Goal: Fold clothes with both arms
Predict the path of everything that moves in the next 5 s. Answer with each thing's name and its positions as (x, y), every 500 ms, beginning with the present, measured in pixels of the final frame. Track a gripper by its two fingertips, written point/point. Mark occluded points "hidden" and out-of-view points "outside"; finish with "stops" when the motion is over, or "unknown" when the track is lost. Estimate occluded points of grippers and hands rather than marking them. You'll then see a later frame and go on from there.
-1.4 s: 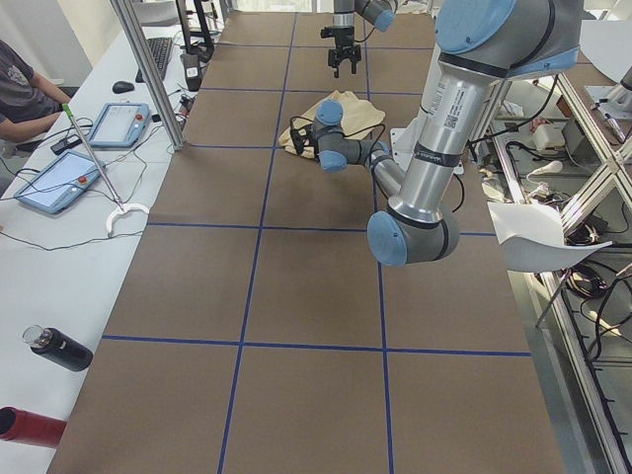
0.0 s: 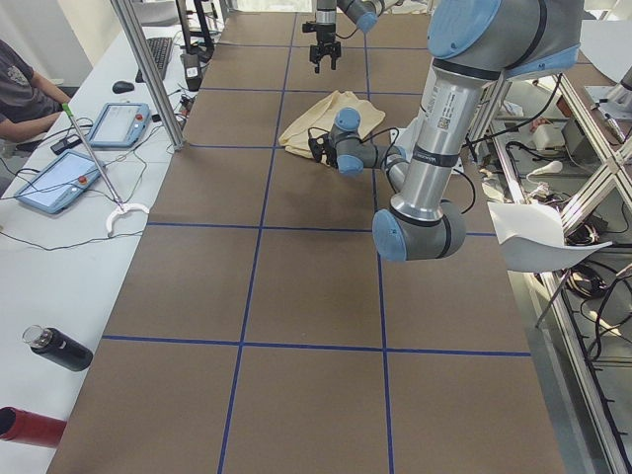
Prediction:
pale yellow garment: (332, 124) (318, 135) (304, 146) (296, 151) stops
robot's left gripper: (328, 164)/(327, 161) (293, 162)/(293, 161) (241, 163)/(241, 163) (231, 164)/(229, 150) (237, 164)/(235, 149) (240, 162)/(237, 147) (240, 163)/(238, 149) (241, 165)/(238, 150) (241, 165)/(238, 150) (244, 164)/(241, 150) (286, 164)/(279, 151)
robot's right gripper: (318, 74)/(333, 70) (318, 74)/(333, 71) (318, 85)/(332, 82) (332, 109)/(347, 106) (336, 128)/(354, 127) (334, 133)/(351, 132) (332, 133)/(349, 132) (333, 135)/(349, 133) (339, 136)/(344, 136) (343, 134)/(344, 133) (343, 131)/(344, 131)

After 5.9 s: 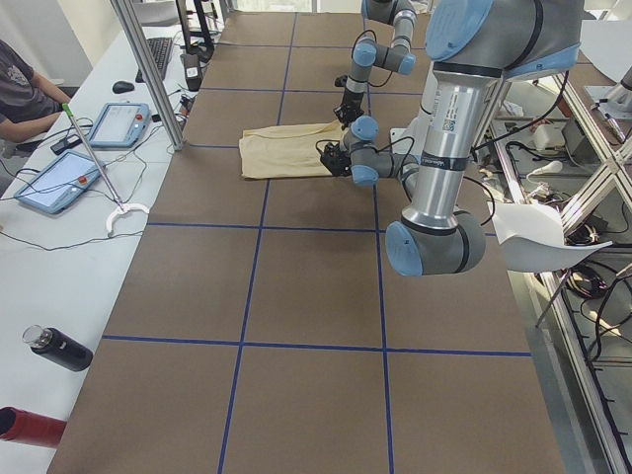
robot's left gripper: (337, 173)/(327, 163) (346, 174)/(337, 165) (350, 175)/(342, 167) (344, 169)/(344, 169) (353, 156)/(353, 156) (357, 142)/(357, 141) (309, 145)/(309, 144) (276, 161)/(276, 161) (266, 172)/(265, 171) (252, 181)/(245, 168) (248, 184)/(241, 163)
robot's right gripper: (343, 130)/(344, 130) (343, 130)/(344, 130) (343, 130)/(344, 130) (343, 129)/(344, 129) (347, 122)/(347, 122) (347, 107)/(348, 107) (311, 111)/(312, 111) (281, 125)/(282, 125) (268, 131)/(269, 131) (241, 121)/(253, 121) (234, 100)/(252, 97)

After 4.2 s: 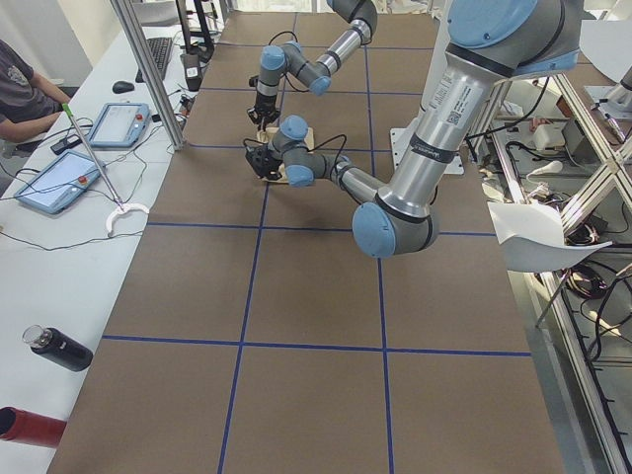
robot's left gripper: (261, 177)/(257, 171) (250, 182)/(241, 165) (247, 189)/(244, 166) (233, 224)/(243, 200) (217, 276)/(238, 252) (229, 310)/(249, 282) (251, 307)/(269, 277) (255, 303)/(272, 274) (257, 302)/(274, 273) (255, 299)/(273, 270) (251, 294)/(270, 265)
robot's right gripper: (259, 130)/(262, 130) (234, 114)/(251, 113) (237, 86)/(254, 82) (252, 46)/(262, 40) (272, 19)/(276, 12) (288, 8)/outside (298, 10)/(298, 1) (301, 8)/outside (306, 6)/outside stops

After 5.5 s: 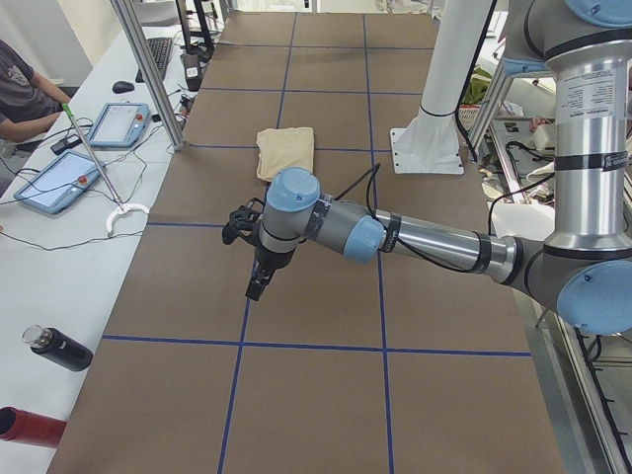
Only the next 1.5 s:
robot's left gripper: (255, 298)/(272, 268) (261, 315)/(277, 284) stops

